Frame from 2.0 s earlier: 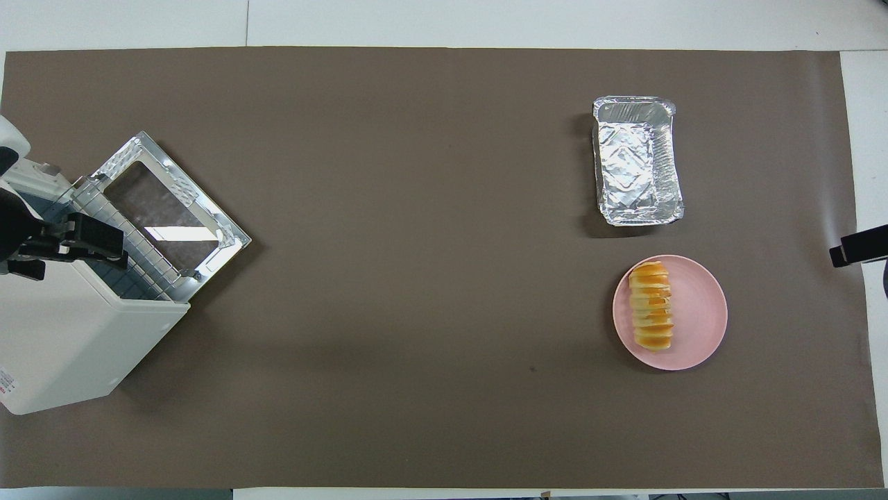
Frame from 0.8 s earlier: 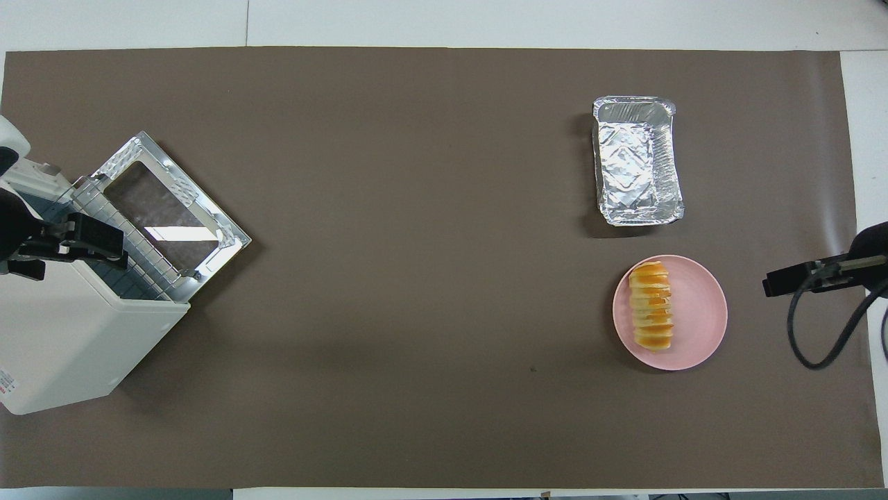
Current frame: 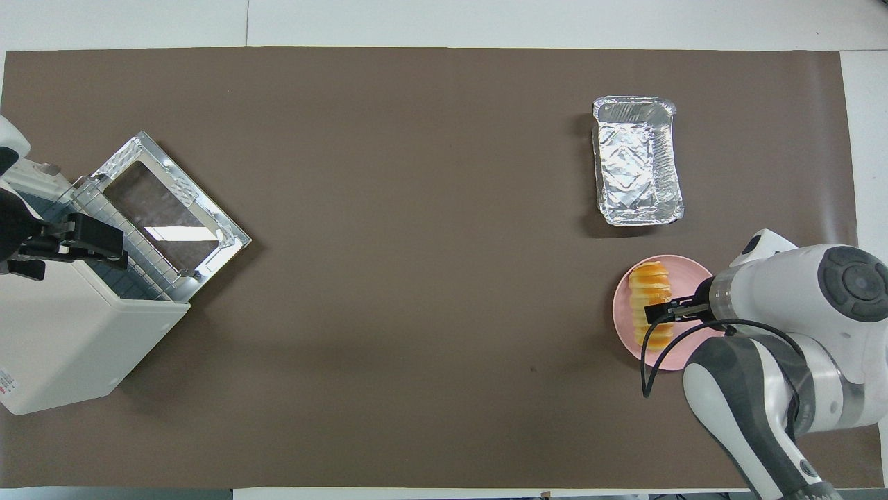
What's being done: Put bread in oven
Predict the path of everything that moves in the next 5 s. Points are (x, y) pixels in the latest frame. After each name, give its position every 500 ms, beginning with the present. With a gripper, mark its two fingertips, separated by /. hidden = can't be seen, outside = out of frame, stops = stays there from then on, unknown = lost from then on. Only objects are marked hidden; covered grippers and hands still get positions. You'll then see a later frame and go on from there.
ridged golden bread roll: (651, 306) (651, 306) (651, 305) (654, 299) (683, 240) (679, 180) (655, 151) (640, 148) (632, 161) stops
robot's right gripper: (698, 301)/(647, 311) (677, 297)/(631, 311) (660, 299)/(643, 305) (658, 297)/(651, 299) (687, 249)/(679, 251) (686, 175)/(678, 176) (655, 144)/(648, 146) (639, 152)/(632, 153) (646, 158)/(627, 162) (683, 145)/(634, 157) (709, 140)/(661, 154)

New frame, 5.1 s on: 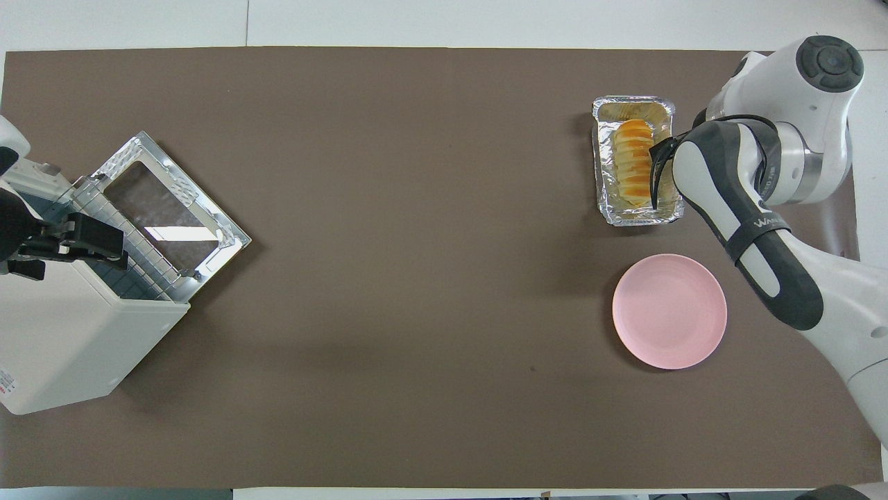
ridged golden bread roll: (634, 162) (634, 162) (638, 163) (631, 166) (557, 171) (438, 213) (405, 240) stops
aluminium foil tray: (637, 161) (637, 161) (638, 161) (627, 168) (550, 170) (428, 211) (395, 241) (398, 247) stops
robot's left gripper: (117, 260)/(38, 270) (117, 260)/(38, 270) (117, 260)/(38, 270) (117, 260)/(38, 270) (117, 260)/(38, 270) (117, 260)/(38, 270) (117, 260)/(38, 270) (117, 260)/(38, 270) (126, 256)/(47, 266) (264, 223)/(192, 223) (441, 232)/(384, 235)
robot's right gripper: (707, 142)/(660, 157) (692, 152)/(663, 159) (669, 155)/(668, 155) (676, 153)/(675, 153) (594, 160)/(593, 161) (465, 203)/(463, 203) (431, 240)/(431, 240) (438, 242)/(436, 242) (457, 241)/(423, 235) (559, 186)/(504, 168) (676, 172)/(613, 164)

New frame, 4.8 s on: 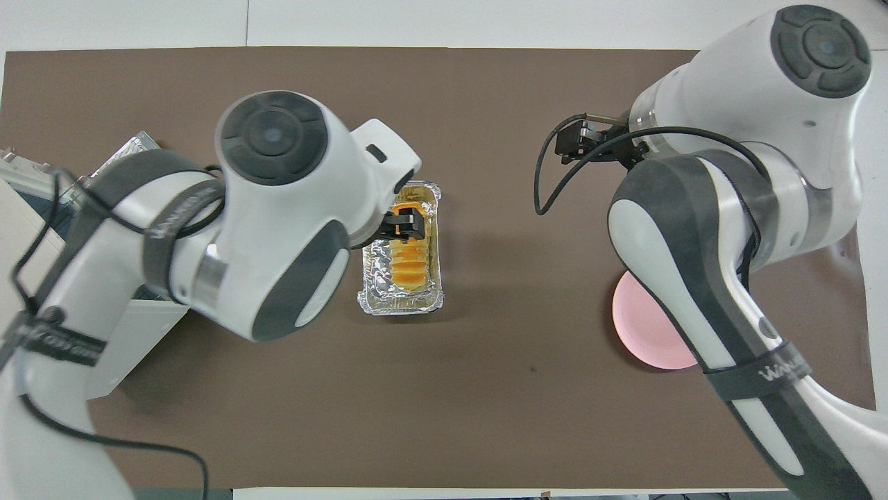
ridged golden bread roll: (408, 244) (408, 244) (408, 245) (409, 247) (404, 231) (271, 186) (160, 190) (131, 213) (113, 224) (98, 233) (94, 237)
aluminium foil tray: (400, 247) (400, 247) (401, 247) (405, 250) (399, 238) (261, 194) (147, 197) (115, 220) (98, 226) (87, 230) (86, 233)
robot's left gripper: (399, 233)/(336, 233) (453, 233)/(402, 238) (451, 249)/(423, 252) (439, 260)/(437, 260) (431, 243)/(430, 243) (302, 172)/(301, 173) (180, 177)/(179, 177) (161, 208)/(160, 208) (144, 214)/(143, 214) (119, 223)/(118, 224) (126, 222)/(107, 233)
robot's right gripper: (629, 170)/(569, 158) (789, 188)/(723, 189) outside/(818, 252) (878, 242)/(803, 253) (880, 238)/(806, 249) (887, 237)/(812, 247) stops

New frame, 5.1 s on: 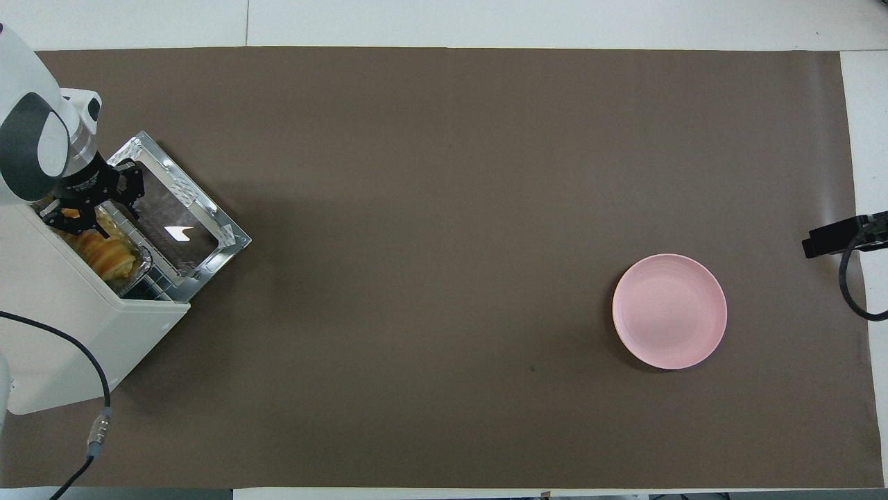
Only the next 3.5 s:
robot's left gripper: (129, 214)/(102, 231) (128, 154)/(70, 186) (86, 192)/(7, 212) (88, 229)/(5, 243) (101, 225)/(20, 236) (114, 254)/(30, 262) (132, 254)/(54, 255) (134, 266)/(57, 266)

